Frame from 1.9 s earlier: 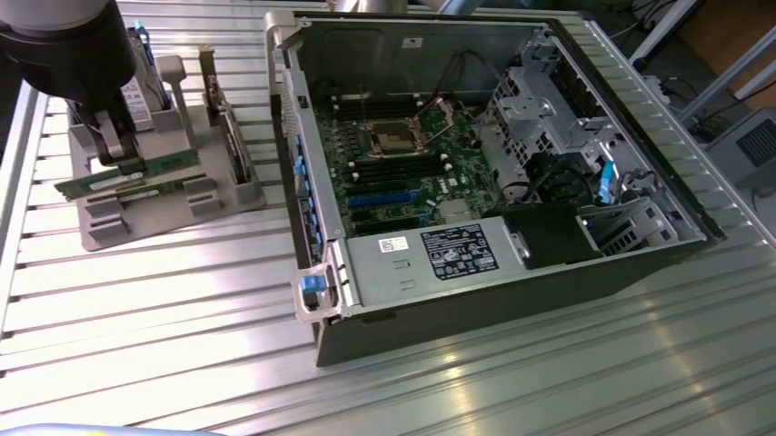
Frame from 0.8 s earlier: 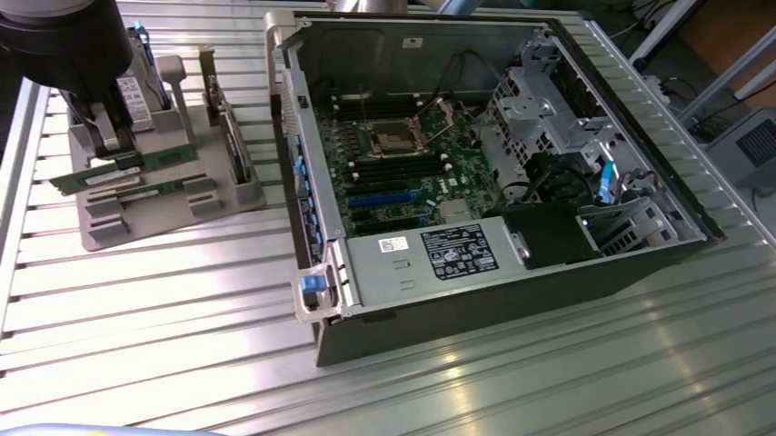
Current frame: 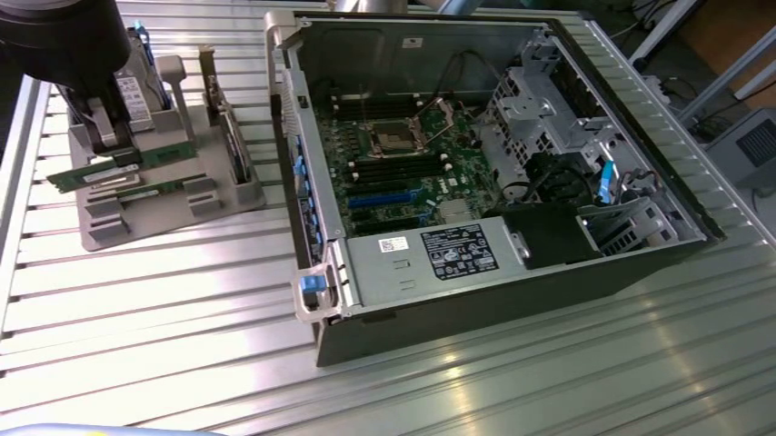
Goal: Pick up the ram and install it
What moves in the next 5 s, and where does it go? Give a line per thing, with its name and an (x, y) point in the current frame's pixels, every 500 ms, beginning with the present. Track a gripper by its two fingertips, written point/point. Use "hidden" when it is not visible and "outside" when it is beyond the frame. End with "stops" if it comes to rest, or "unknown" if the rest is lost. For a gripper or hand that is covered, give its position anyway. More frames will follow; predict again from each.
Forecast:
green RAM stick: (124, 166) (122, 164) (121, 161) (119, 159) (118, 157) (117, 155) (116, 152) (114, 150) (113, 148) stops
robot gripper: (129, 163)/(126, 157) (127, 161)/(125, 155) (125, 159)/(124, 153) (124, 157)/(123, 151) (123, 154)/(122, 148) (122, 152)/(120, 146) (120, 150)/(119, 144) (119, 147)/(118, 141) (118, 145)/(116, 139) stops

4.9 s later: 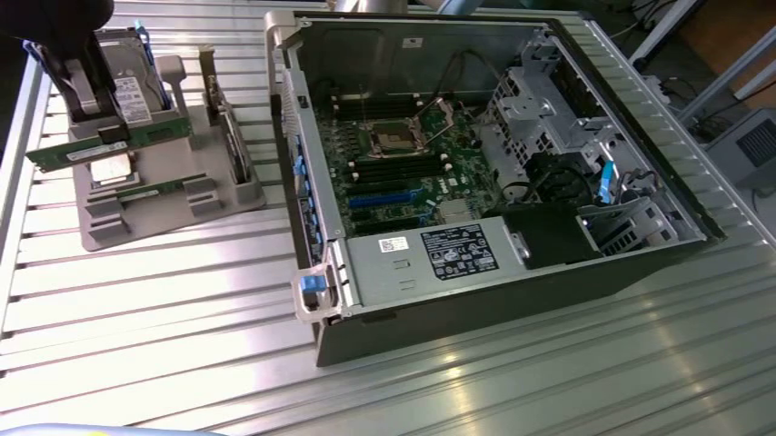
green RAM stick: (110, 144) (109, 142) (107, 138) (105, 135) (103, 132) (102, 129) (100, 126) (98, 124) (95, 121) (93, 118) (90, 114)
robot gripper: (115, 140)/(114, 134) (114, 138)/(113, 132) (112, 135)/(111, 129) (110, 132)/(109, 126) (108, 128)/(108, 122) (108, 125)/(106, 119) (106, 123)/(105, 117) (104, 120)/(103, 114) (103, 117)/(102, 111) (100, 113)/(100, 107) (97, 109)/(97, 104)

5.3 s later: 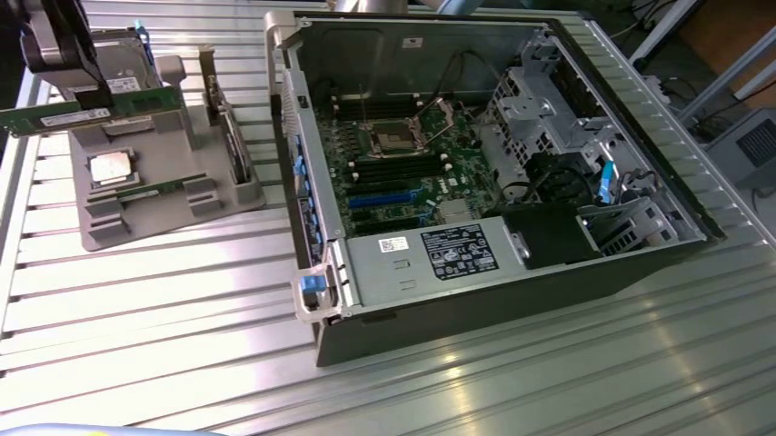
green RAM stick: (89, 111) (85, 107) (84, 102) (85, 96) (86, 91) (86, 85) (87, 80) (96, 79) (107, 79) (117, 78) (126, 78)
robot gripper: (96, 107)/(96, 102) (93, 102)/(93, 97) (91, 97)/(92, 92) (91, 92)/(93, 87) (90, 86)/(93, 81) (90, 81)/(93, 76) (90, 75)/(93, 70) (99, 75)/(103, 70) (112, 75)/(114, 70) (122, 75)/(124, 70) (131, 74)/(133, 69)

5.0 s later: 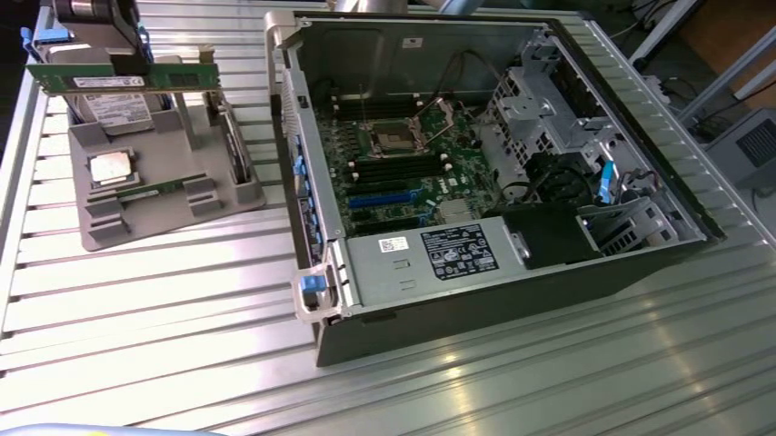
green RAM stick: (126, 78) (136, 77) (145, 77) (155, 77) (164, 76) (172, 76) (180, 76) (188, 75) (197, 75) (215, 74) (236, 74)
robot gripper: (131, 74)/(133, 69) (141, 74)/(143, 69) (151, 74)/(153, 69) (161, 74)/(163, 69) (170, 74)/(172, 69) (178, 74)/(180, 69) (186, 73)/(188, 68) (194, 73)/(195, 68) (204, 72)/(205, 68) (222, 71)/(224, 67) (243, 71)/(244, 67)

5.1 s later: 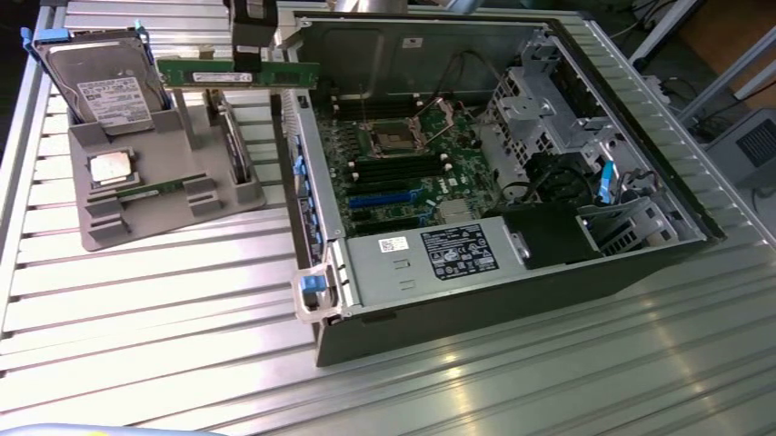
green RAM stick: (240, 74) (254, 73) (268, 73) (283, 72) (297, 72) (312, 71) (323, 71) (335, 71) (347, 70) (358, 70) (367, 69)
robot gripper: (247, 71)/(249, 67) (262, 71)/(262, 66) (276, 70)/(276, 65) (292, 70)/(291, 65) (307, 69)/(306, 64) (321, 69)/(320, 64) (333, 69)/(331, 64) (344, 68)/(343, 63) (356, 68)/(354, 63) (367, 68)/(365, 63) (377, 68)/(375, 63)

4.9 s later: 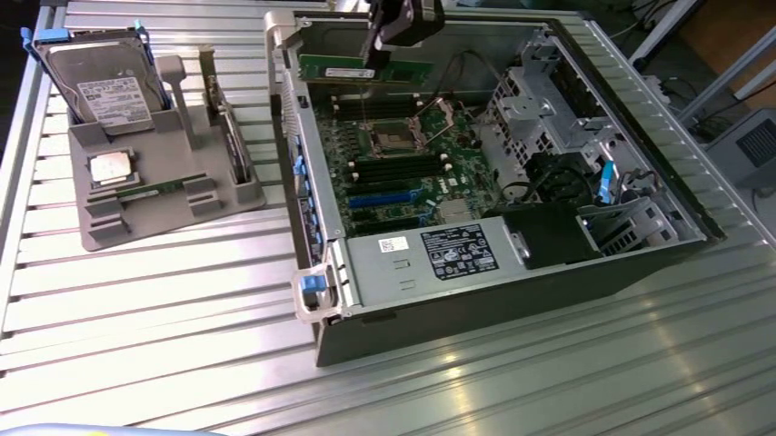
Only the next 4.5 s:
green RAM stick: (365, 69) (374, 69) (384, 69) (394, 68) (402, 68) (410, 68) (418, 68) (429, 67) (444, 67) (452, 67)
robot gripper: (375, 68)/(373, 63) (385, 68)/(383, 63) (396, 68)/(393, 63) (406, 68)/(404, 63) (414, 68)/(412, 63) (422, 67)/(419, 62) (429, 67)/(427, 62) (440, 67)/(438, 62) (456, 67)/(453, 62) (464, 66)/(461, 61)

